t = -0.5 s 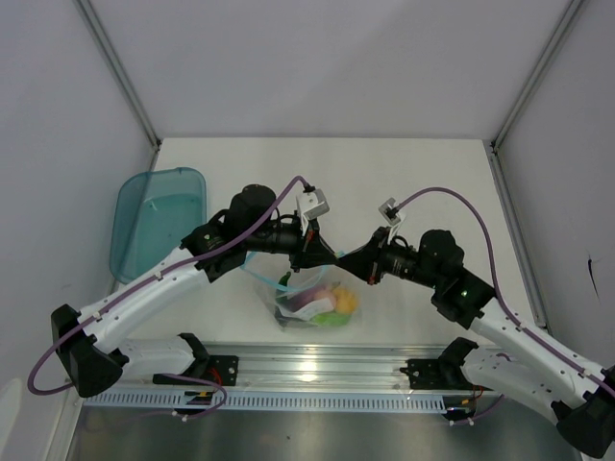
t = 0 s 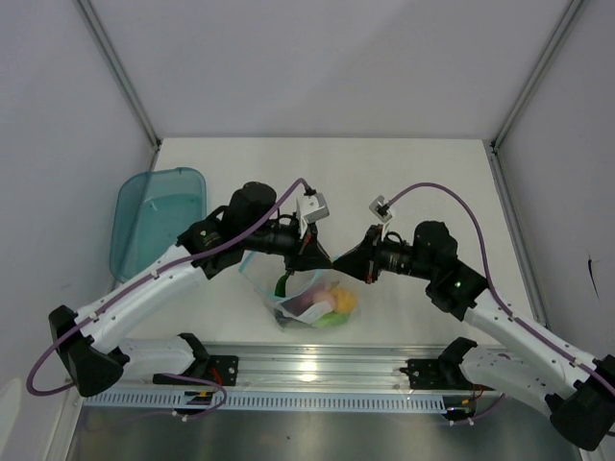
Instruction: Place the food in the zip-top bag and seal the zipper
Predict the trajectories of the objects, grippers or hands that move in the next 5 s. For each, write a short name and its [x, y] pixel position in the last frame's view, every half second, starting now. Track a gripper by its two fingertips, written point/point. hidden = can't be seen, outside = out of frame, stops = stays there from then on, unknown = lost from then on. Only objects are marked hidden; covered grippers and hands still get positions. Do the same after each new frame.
clear zip-top bag of toy food: [304, 291] [307, 288] [310, 286] [313, 283] [312, 284] [310, 285] [312, 277] [303, 272] [298, 285] [301, 297] [303, 291]
robot's left gripper: [333, 264]/[333, 264] [339, 264]/[339, 264] [341, 261]/[341, 261] [337, 252]/[337, 252] [331, 259]/[331, 259] [329, 265]/[329, 265] [329, 247]/[329, 247] [307, 255]/[308, 255] [298, 266]/[298, 266] [308, 270]/[308, 270] [309, 271]/[309, 271]
robot's right gripper: [331, 263]/[331, 263] [330, 273]/[331, 270] [334, 267]/[334, 267] [339, 251]/[339, 251] [330, 260]/[333, 254] [329, 266]/[329, 266] [337, 243]/[337, 243] [359, 223]/[359, 223] [344, 242]/[353, 231] [315, 267]/[315, 258] [315, 267]/[315, 267]

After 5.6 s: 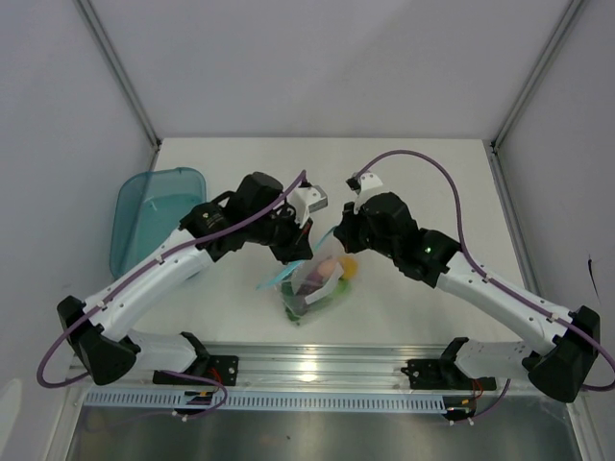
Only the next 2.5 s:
clear zip-top bag of toy food: [312, 275] [331, 263] [340, 250] [351, 236] [380, 222] [377, 223]
robot's left gripper: [312, 255]/[312, 255] [304, 256]/[304, 256] [289, 249]/[299, 259] [266, 210]/[298, 230] [265, 242]/[293, 261] [271, 252]/[297, 266]
robot's right gripper: [337, 230]/[337, 230] [365, 219]/[365, 219] [377, 218]/[377, 218] [400, 212]/[400, 212] [428, 225]/[430, 225] [416, 218]/[448, 231]

